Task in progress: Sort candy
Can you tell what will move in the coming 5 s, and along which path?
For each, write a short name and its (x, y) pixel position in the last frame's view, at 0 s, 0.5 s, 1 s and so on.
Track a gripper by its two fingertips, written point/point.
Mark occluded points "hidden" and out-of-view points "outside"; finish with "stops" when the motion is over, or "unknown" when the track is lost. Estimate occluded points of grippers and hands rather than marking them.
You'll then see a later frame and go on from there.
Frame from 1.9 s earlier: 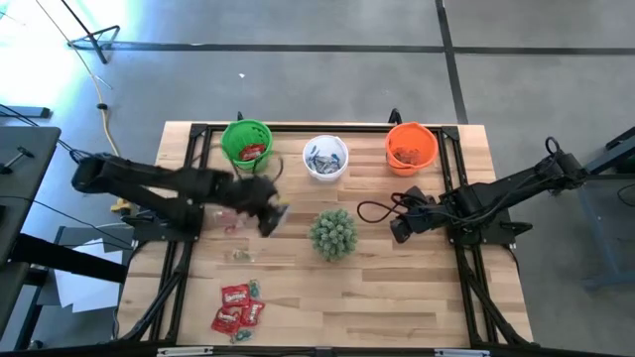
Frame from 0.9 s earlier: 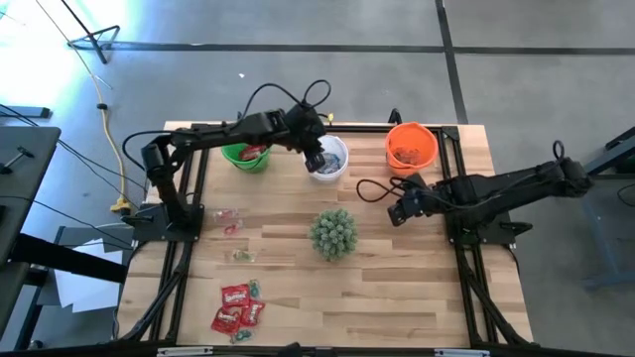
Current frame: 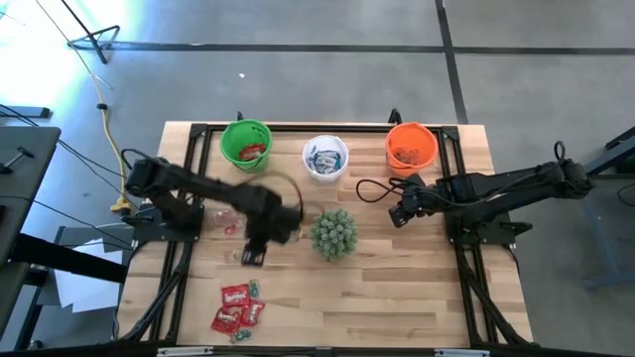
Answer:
robot's left gripper: (257, 249)/(256, 254) (242, 284)/(243, 290) (221, 260)/(222, 266) (230, 240)/(230, 246) (244, 193)/(246, 199) (243, 195)/(245, 201) (239, 228)/(240, 233) (245, 246)/(245, 251) (244, 252)/(244, 260) (240, 255)/(240, 263) (245, 259)/(246, 264)
robot's right gripper: (394, 209)/(399, 206) (394, 215)/(399, 212) (394, 220)/(399, 217) (391, 217)/(397, 215) (391, 195)/(397, 192) (387, 198)/(393, 196) (373, 210)/(378, 207) (372, 222)/(377, 218) (373, 226)/(377, 222) (375, 236)/(379, 231) (378, 245)/(381, 240)

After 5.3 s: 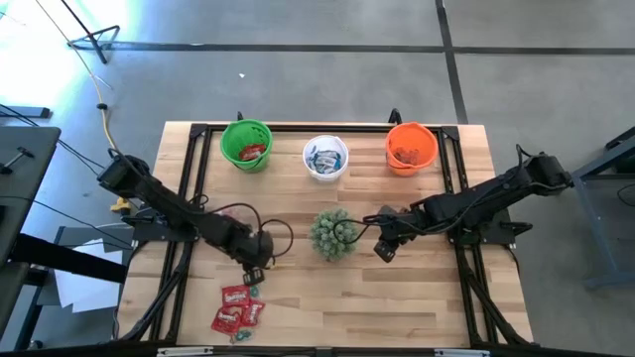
green candy in clear wrapper: hidden hidden (326, 186) (331, 178) (333, 178) (334, 176) (334, 175) (334, 174) (354, 154) hidden hidden
robot's left gripper: (259, 263)/(259, 264) (298, 236)/(298, 236) (326, 186)/(326, 186) (330, 182)/(330, 182) (330, 181)/(330, 181) (334, 184)/(334, 184) (334, 183)/(334, 183) (332, 176)/(335, 182) (325, 160)/(330, 170) (313, 133)/(319, 141) (289, 77)/(298, 82)
robot's right gripper: (377, 245)/(381, 240) (352, 232)/(354, 226) (344, 193)/(348, 186) (337, 181)/(342, 174) (336, 182)/(340, 174) (330, 183)/(333, 175) (329, 178)/(330, 177) (330, 174)/(330, 174) (355, 152)/(355, 152) (421, 129)/(421, 129) (422, 131)/(422, 131)

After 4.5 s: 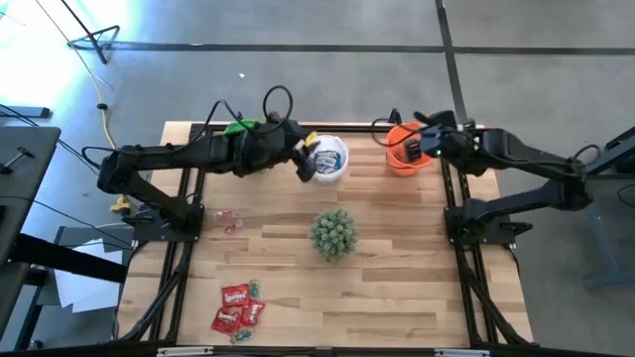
red candy in clear wrapper: (232, 228) (232, 228) (232, 228) (232, 228) (232, 228) hidden hidden hidden hidden (269, 206) (288, 161)
robot's left gripper: (313, 133)/(319, 141) (289, 77)/(298, 82) (277, 52)/(287, 55) (285, 76)/(293, 81) (246, 188)/(252, 194) (227, 227)/(230, 234) (227, 231)/(230, 238) (227, 232)/(230, 238) (230, 236)/(230, 236) (264, 219)/(264, 219) (287, 165)/(287, 165)
robot's right gripper: (421, 129)/(421, 129) (422, 131)/(422, 131) (414, 131)/(415, 131) (407, 135)/(414, 133) (383, 148)/(389, 145) (371, 165)/(377, 161) (368, 172)/(374, 169) (366, 174)/(372, 170) (365, 170)/(371, 167) (356, 169)/(361, 165) (327, 157)/(330, 152)

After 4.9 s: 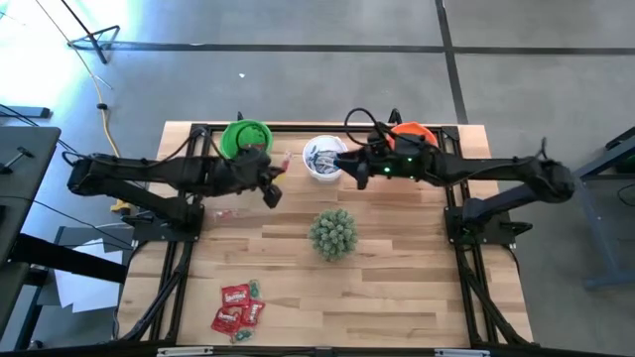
red candy in clear wrapper: (286, 162) (298, 159) (306, 158) (313, 160) (315, 157) (316, 154) hidden hidden hidden hidden hidden
robot's left gripper: (283, 171)/(283, 171) (295, 160)/(295, 160) (304, 165)/(304, 165) (313, 168)/(313, 168) (323, 167)/(323, 167) (318, 165)/(318, 165) (302, 150)/(304, 152) (299, 139)/(302, 141) (273, 164)/(275, 166) (225, 209)/(226, 211) (217, 216)/(218, 218)
robot's right gripper: (335, 162)/(338, 157) (315, 161)/(316, 155) (314, 159)/(315, 153) (314, 159)/(316, 153) (314, 159)/(315, 155) (315, 154)/(315, 153) (366, 131)/(366, 131) (409, 135)/(413, 134) (392, 149)/(401, 148) (385, 160)/(394, 157) (383, 164)/(391, 161)

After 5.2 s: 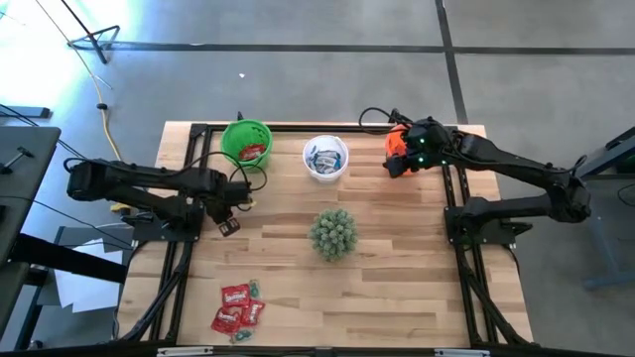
robot's left gripper: (223, 216)/(224, 218) (220, 218)/(222, 220) (221, 219)/(222, 220) (227, 217)/(227, 217) (236, 220)/(238, 222) (228, 220)/(232, 225) (227, 222)/(232, 226) (231, 222)/(236, 226) (241, 218)/(245, 222) (239, 216)/(244, 220) (241, 218)/(241, 219)

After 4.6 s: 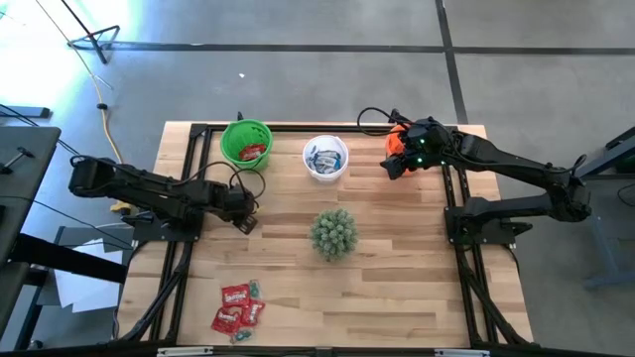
pink candy in clear wrapper: hidden hidden hidden (314, 144) (319, 142) (323, 141) (326, 137) hidden hidden hidden hidden
robot's left gripper: (238, 217)/(243, 221) (245, 219)/(246, 219) (299, 163)/(299, 163) (316, 152)/(316, 152) (327, 151)/(327, 151) (327, 145)/(327, 145) (326, 145)/(327, 147) (320, 150)/(322, 153) (313, 157)/(316, 160) (313, 155)/(316, 159) (279, 203)/(281, 206)
robot's right gripper: (380, 164)/(388, 160) (381, 162)/(389, 158) (345, 150)/(350, 146) (321, 141)/(325, 137) (321, 142)/(325, 139) (323, 141)/(324, 140) (324, 139)/(324, 139) (342, 128)/(342, 128) (408, 139)/(408, 139) (417, 141)/(426, 139) (392, 150)/(399, 149)

